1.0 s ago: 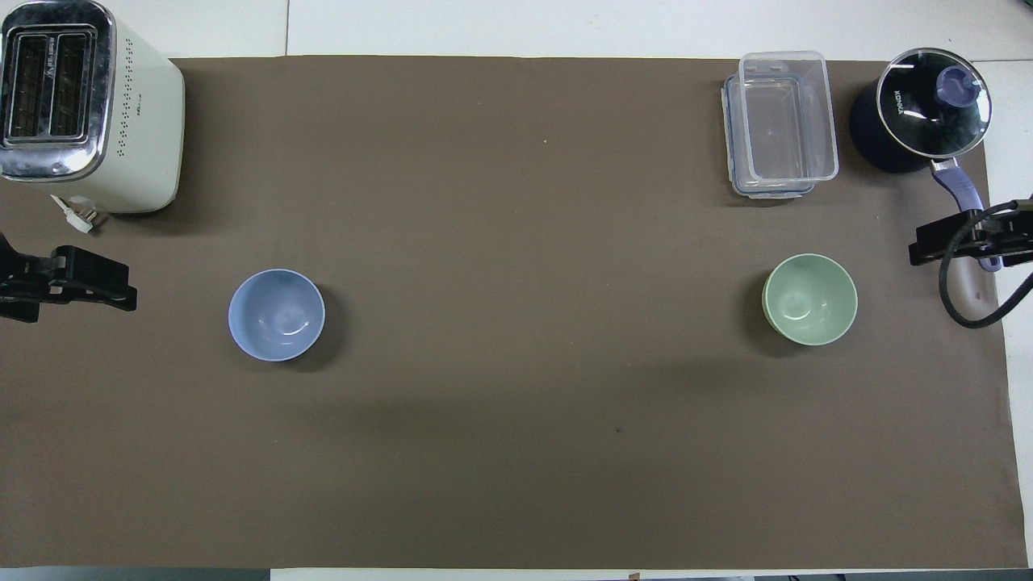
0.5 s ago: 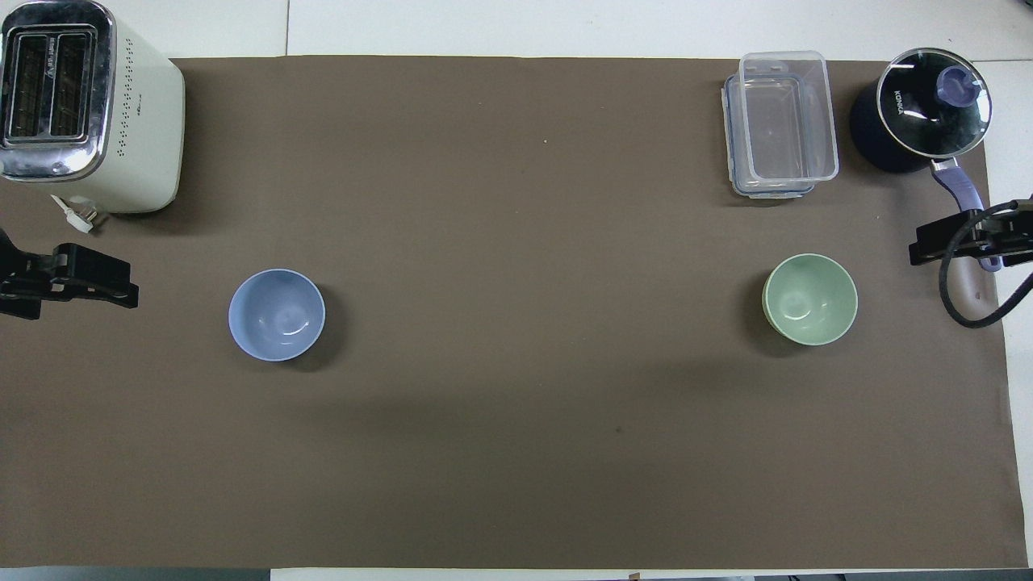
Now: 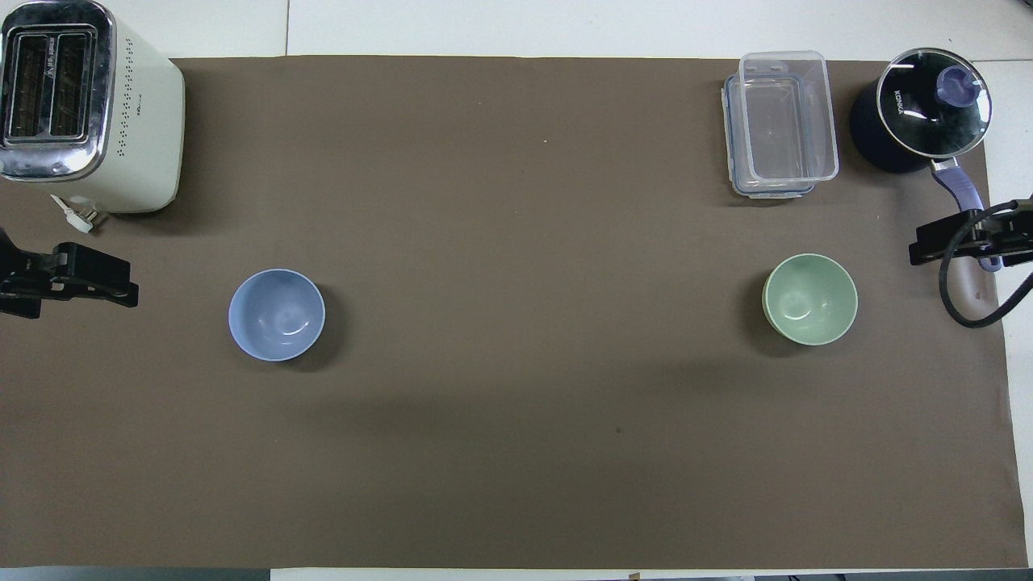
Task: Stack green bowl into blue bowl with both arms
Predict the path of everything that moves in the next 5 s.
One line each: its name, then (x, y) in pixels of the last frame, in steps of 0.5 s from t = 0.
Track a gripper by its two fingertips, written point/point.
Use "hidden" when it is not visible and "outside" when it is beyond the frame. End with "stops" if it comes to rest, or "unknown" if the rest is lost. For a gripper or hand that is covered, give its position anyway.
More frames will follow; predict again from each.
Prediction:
blue bowl: (276, 315) (276, 315) (276, 315) (276, 315) (276, 315) (277, 303) (408, 288) (534, 333) stops
green bowl: (810, 299) (810, 299) (810, 299) (810, 299) (810, 299) (805, 296) (852, 283) (816, 276) (817, 275) (732, 266) (625, 287)
robot's left gripper: (126, 290)/(33, 302) (171, 290)/(90, 298) (237, 298)/(173, 297) (256, 292)/(205, 289) (252, 300)/(213, 295) (233, 291)/(231, 291) (385, 271)/(383, 271) (491, 322)/(489, 322) (503, 323)/(486, 321) (429, 275)/(360, 280) (187, 253)/(113, 261)
robot's right gripper: (1006, 254)/(918, 253) (1003, 251)/(916, 250) (935, 279)/(865, 276) (891, 281)/(833, 283) (861, 288)/(820, 292) (837, 293)/(833, 293) (904, 275)/(900, 276) (863, 274)/(859, 274) (868, 274)/(864, 274) (795, 264)/(791, 265) (649, 297)/(645, 297)

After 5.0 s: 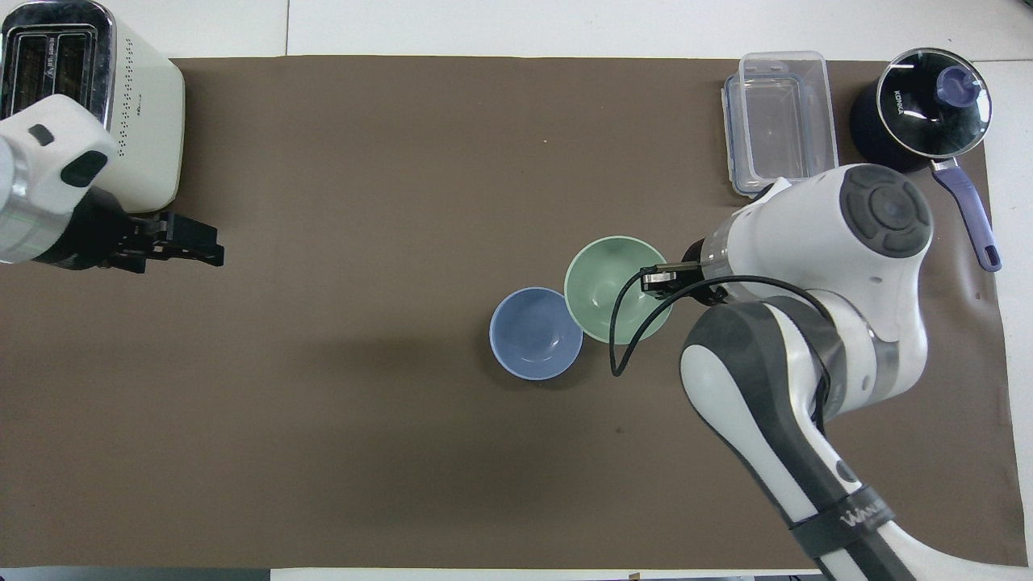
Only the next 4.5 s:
green bowl: (618, 289) (562, 316) (539, 329) stops
robot's left gripper: (182, 254)/(107, 261) (139, 282)/(52, 285) (126, 281)/(34, 284) (123, 269)/(30, 273) (127, 267)/(37, 272) stops
robot's right gripper: (644, 300)/(640, 300) (602, 319)/(599, 319) (581, 329)/(578, 329) (583, 331)/(580, 331) (581, 332)/(578, 332) (603, 321)/(560, 321) (761, 252)/(689, 248) (980, 268)/(889, 259) (976, 265)/(888, 259) (985, 265)/(898, 259)

